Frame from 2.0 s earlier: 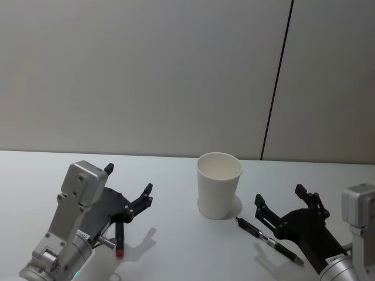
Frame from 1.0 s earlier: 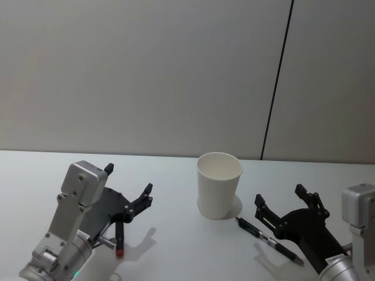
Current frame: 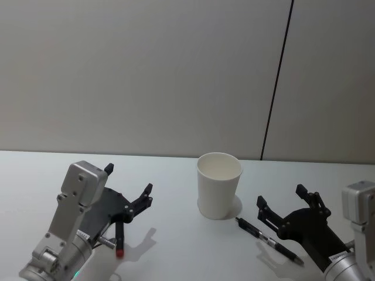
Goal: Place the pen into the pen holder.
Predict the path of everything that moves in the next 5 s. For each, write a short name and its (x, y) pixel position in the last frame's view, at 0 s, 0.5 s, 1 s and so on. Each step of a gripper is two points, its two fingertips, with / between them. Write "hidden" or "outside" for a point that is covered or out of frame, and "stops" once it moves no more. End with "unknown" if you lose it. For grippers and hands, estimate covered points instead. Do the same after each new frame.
right gripper: (260, 197)/(299, 186) (265, 206)/(303, 191) (262, 215)/(299, 197) (259, 222)/(294, 202) (256, 228)/(290, 208) (254, 234)/(287, 214) (251, 239)/(283, 220) (250, 239)/(282, 222) (249, 239)/(281, 222) (248, 238)/(280, 221) (247, 237)/(279, 220)

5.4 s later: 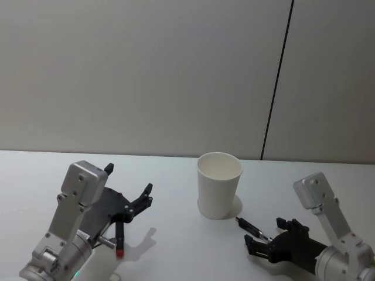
black click pen: (270, 241) (270, 241) (270, 241) (269, 241) (268, 241) (268, 234) (276, 213) (292, 176) (296, 140) (287, 114) (264, 113)
right gripper: (246, 236)/(278, 220) (246, 238)/(278, 221) (248, 238)/(276, 223) (253, 236)/(272, 225) (259, 235)/(269, 228) (263, 228)/(269, 223) (271, 207)/(278, 202) (287, 170)/(295, 166) (291, 135)/(302, 131) (283, 109)/(294, 105) (260, 108)/(270, 104)

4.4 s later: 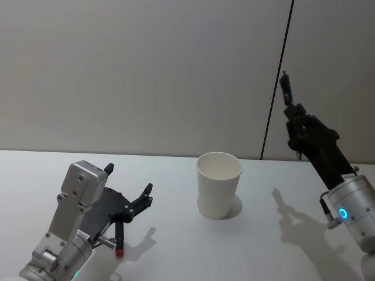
black click pen: (292, 115) (269, 113) (246, 112) (236, 117) (227, 121) (225, 129) (220, 135) (216, 137) (214, 168) (213, 177) (213, 177)
right gripper: (288, 109)/(299, 105) (264, 108)/(275, 104) (241, 107)/(251, 103) (232, 112)/(242, 107) (223, 116)/(233, 112) (221, 123)/(231, 120) (216, 129)/(226, 125) (212, 131)/(222, 127) (204, 130)/(225, 125) (206, 129)/(239, 123) (231, 125)/(268, 124)

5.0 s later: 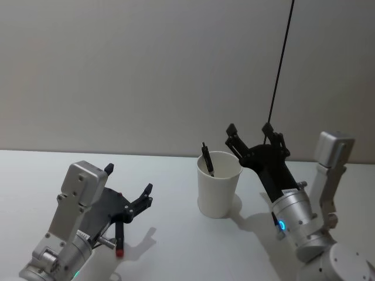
left gripper: (111, 164)/(151, 185) (111, 164)/(151, 185) (111, 164)/(151, 185) (111, 164)/(151, 185) (111, 164)/(151, 185) (110, 174)/(149, 193) (109, 187)/(147, 204) (104, 200)/(142, 215) (102, 205)/(139, 218) (102, 209)/(139, 220) (101, 214)/(139, 223)
right gripper: (231, 125)/(268, 124) (244, 129)/(280, 130) (253, 154)/(291, 151) (257, 185)/(297, 176) (258, 195)/(299, 185) stops

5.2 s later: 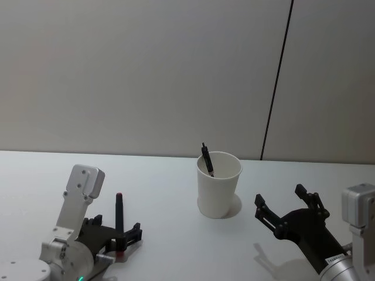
black marker with red ends: (120, 225) (120, 225) (120, 225) (120, 225) (120, 225) (120, 225) (122, 225) (122, 224) (119, 216) (125, 200) (137, 182)
left gripper: (100, 216)/(138, 224) (100, 217)/(137, 225) (102, 218)/(135, 224) (105, 218)/(134, 224) (110, 218)/(135, 224) (113, 219)/(133, 223) (116, 220)/(129, 223) (116, 221)/(126, 224) (114, 213)/(124, 216) (120, 196)/(130, 200) (132, 177)/(142, 182)

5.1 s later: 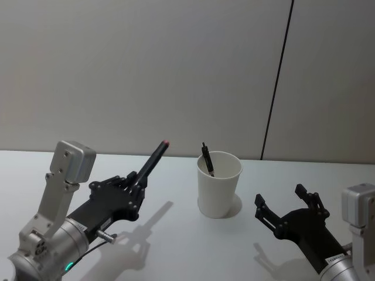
black marker with red ends: (139, 179) (168, 176) (203, 181) (226, 187) (236, 190) stops
left gripper: (134, 173)/(145, 179) (163, 170)/(173, 177) (197, 174)/(206, 186) (220, 180)/(228, 194) (230, 183)/(238, 198) (232, 184)/(240, 199) stops
right gripper: (258, 196)/(299, 186) (258, 196)/(299, 186) (258, 196)/(299, 186) (259, 196)/(299, 186) (261, 196)/(301, 187) (271, 207)/(307, 200) (278, 217)/(308, 214) (272, 213)/(296, 213) (260, 199)/(280, 203) (253, 184)/(268, 189) (251, 173)/(262, 179)

